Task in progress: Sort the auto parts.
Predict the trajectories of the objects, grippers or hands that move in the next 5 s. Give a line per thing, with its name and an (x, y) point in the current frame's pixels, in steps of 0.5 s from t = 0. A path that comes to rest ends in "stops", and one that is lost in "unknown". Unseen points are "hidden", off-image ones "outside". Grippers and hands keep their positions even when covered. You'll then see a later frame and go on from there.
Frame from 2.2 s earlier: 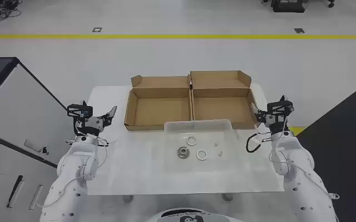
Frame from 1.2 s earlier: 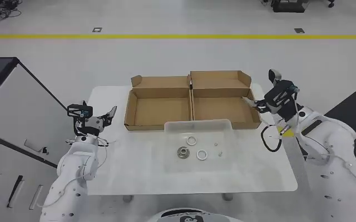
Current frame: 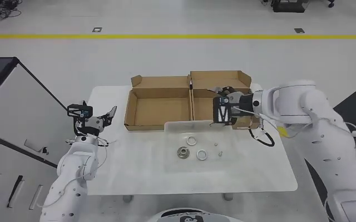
robot's right gripper: (212, 107) (211, 120) (215, 135) (215, 146) (218, 143) (220, 140) (219, 141) (217, 143) (220, 140) (219, 143) (220, 147)

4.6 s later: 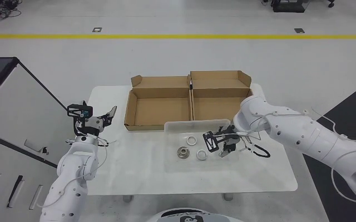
robot's right gripper: (219, 144) (220, 147) (221, 149) (222, 150) (223, 149) (222, 150) (222, 151) (222, 151) (222, 151) (222, 149) (224, 141)

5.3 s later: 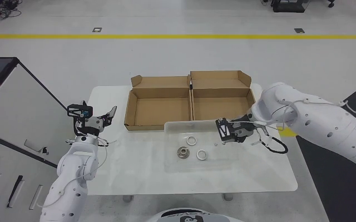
small silver bolt: (224, 143) (219, 134) (215, 127) (206, 121) (192, 112) (190, 104) (197, 98) (195, 101) (202, 101) (235, 97) (237, 126)
robot's right gripper: (227, 137) (223, 129) (219, 121) (213, 117) (199, 107) (200, 99) (207, 94) (208, 94) (214, 91) (253, 90) (243, 117)

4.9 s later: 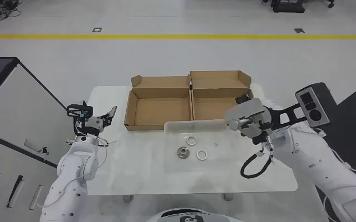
small silver bolt: (235, 124) (241, 131) (240, 147) (240, 164) (245, 164) (217, 162) (240, 158) (262, 155) (262, 155) (250, 137) (234, 102)
robot's right gripper: (244, 117) (249, 123) (264, 137) (222, 154) (263, 146) (204, 148) (248, 142) (254, 142) (254, 142) (251, 131) (240, 95)

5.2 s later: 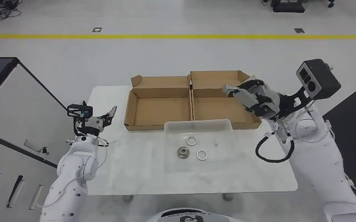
small silver bolt: (227, 88) (222, 85) (216, 81) (206, 75) (210, 80) (220, 90) (227, 102) (233, 105) (237, 109) (239, 112) (239, 112)
robot's right gripper: (240, 88) (234, 87) (234, 84) (210, 68) (214, 77) (223, 84) (228, 97) (233, 102) (239, 104) (240, 108) (240, 109)

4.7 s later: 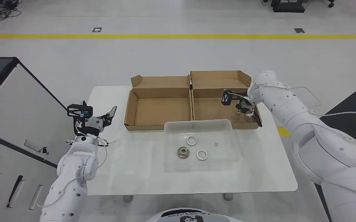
robot's right gripper: (240, 108) (239, 109) (237, 100) (228, 89) (218, 96) (220, 112) (219, 113) (218, 128) (216, 141) stops

